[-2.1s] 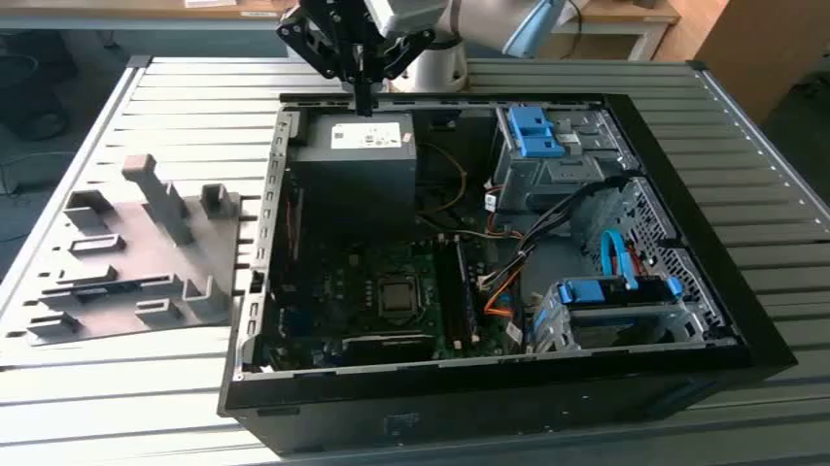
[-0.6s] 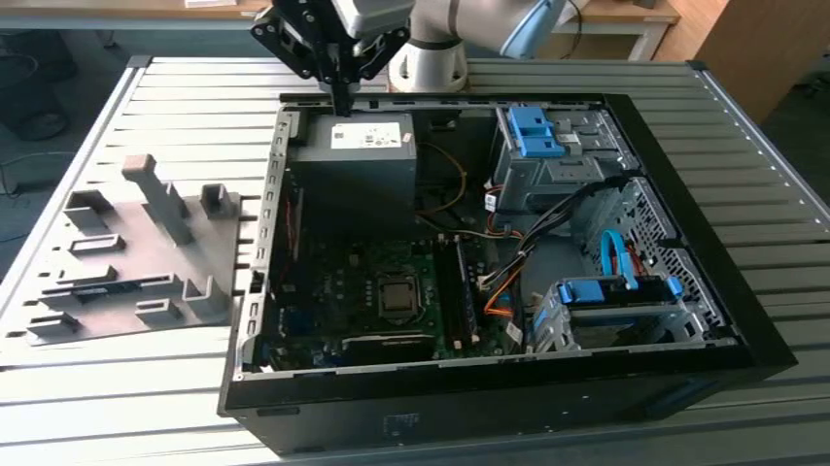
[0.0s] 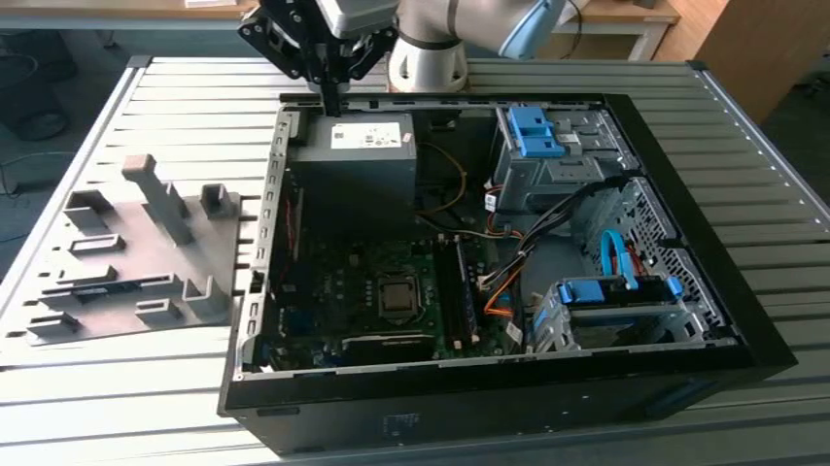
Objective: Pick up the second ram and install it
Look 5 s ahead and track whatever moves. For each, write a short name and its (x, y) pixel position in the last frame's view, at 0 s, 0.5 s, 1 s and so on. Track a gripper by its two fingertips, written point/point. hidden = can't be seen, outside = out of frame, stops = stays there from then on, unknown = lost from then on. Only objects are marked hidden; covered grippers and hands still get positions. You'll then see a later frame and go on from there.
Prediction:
gripper: (334, 113)/(334, 113) (328, 113)/(328, 113) (317, 113)/(317, 113) (306, 114)/(306, 114) (295, 114)/(295, 114) (283, 115)/(283, 115) (271, 115)/(270, 115) (253, 116)/(253, 116) (237, 117)/(237, 117) (227, 117)/(227, 117) (217, 118)/(217, 118)

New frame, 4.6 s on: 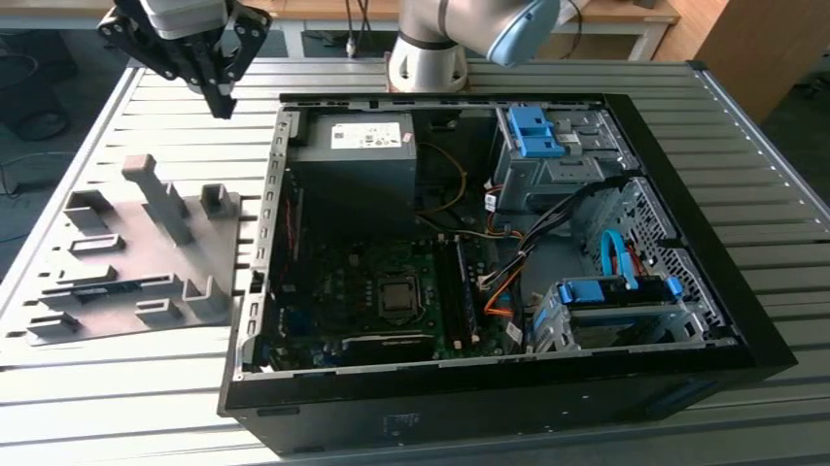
gripper: (225, 117)/(224, 117) (215, 118)/(215, 118) (205, 118)/(205, 118) (196, 119)/(195, 119) (182, 119)/(182, 119) (168, 120)/(168, 120) (157, 120)/(157, 120) (147, 121)/(147, 121) (138, 121)/(137, 121) (130, 121)/(129, 121) (121, 122)/(121, 122)

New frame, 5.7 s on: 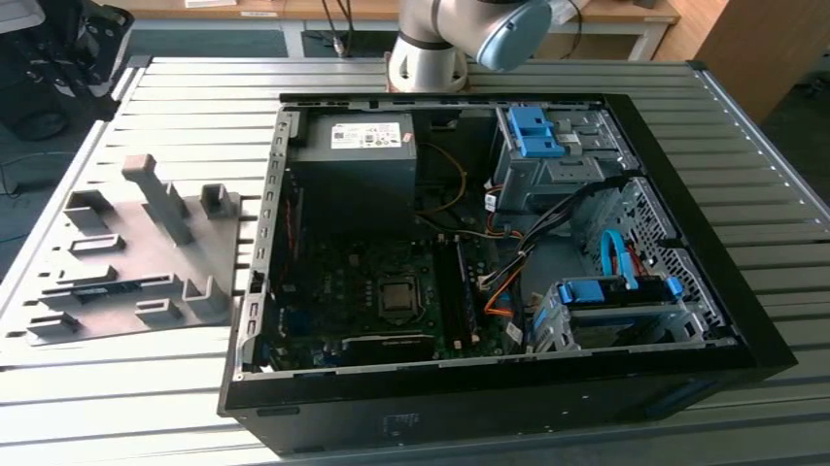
gripper: (109, 122)/(108, 122) (100, 123)/(100, 123) (93, 123)/(93, 123) (84, 123)/(84, 123) (74, 124)/(74, 124) (66, 124)/(66, 124) (66, 124)/(65, 124) (63, 127)/(62, 127) (52, 133)/(52, 133) (43, 137)/(43, 137) (34, 141)/(34, 141)

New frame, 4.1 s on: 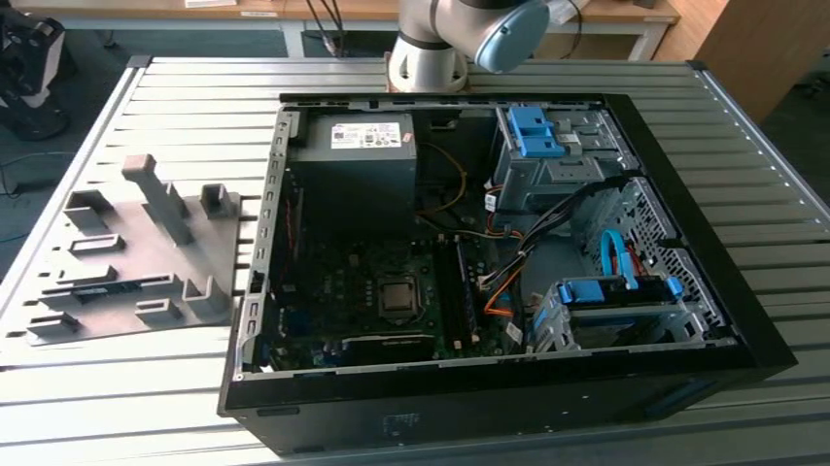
gripper: (50, 134)/(50, 134) (41, 138)/(41, 138) (32, 141)/(32, 141) (20, 144)/(20, 144) (8, 147)/(7, 147) outside outside outside outside outside outside

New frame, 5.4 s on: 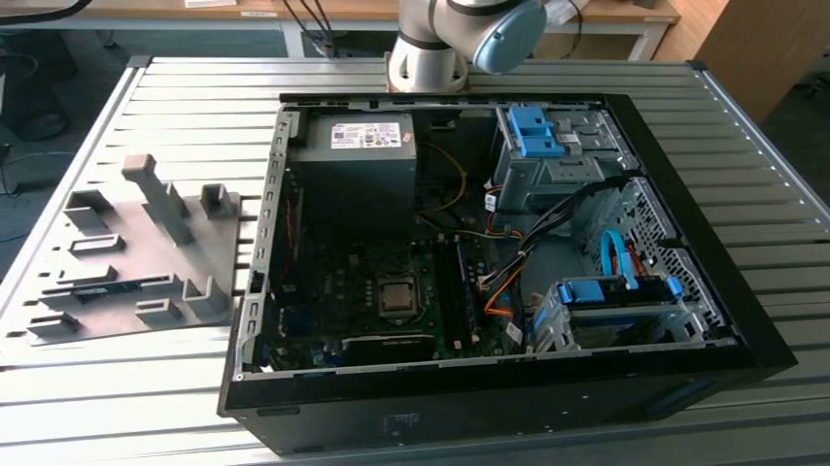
gripper: outside (1, 177)/(1, 177) (4, 184)/(4, 184) (8, 188)/(8, 188) (12, 191)/(12, 191) (15, 194)/(15, 194) (18, 198)/(18, 198) (21, 200)/(21, 200) (24, 203)/(24, 203) (28, 206)/(28, 206) (31, 209)/(30, 209)

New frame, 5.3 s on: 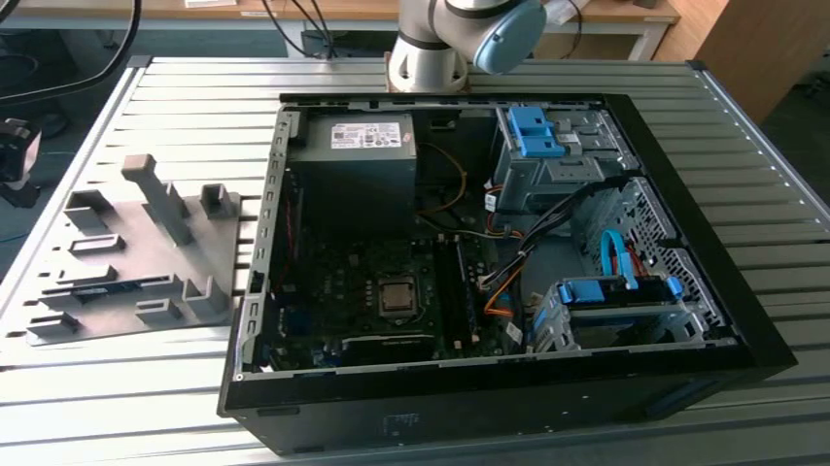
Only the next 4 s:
gripper: (33, 211)/(32, 211) (36, 214)/(35, 214) (39, 217)/(39, 217) (42, 219)/(41, 219) (45, 222)/(45, 222) (48, 225)/(48, 225) (51, 228)/(51, 228) (55, 231)/(54, 231) (56, 237)/(55, 237)

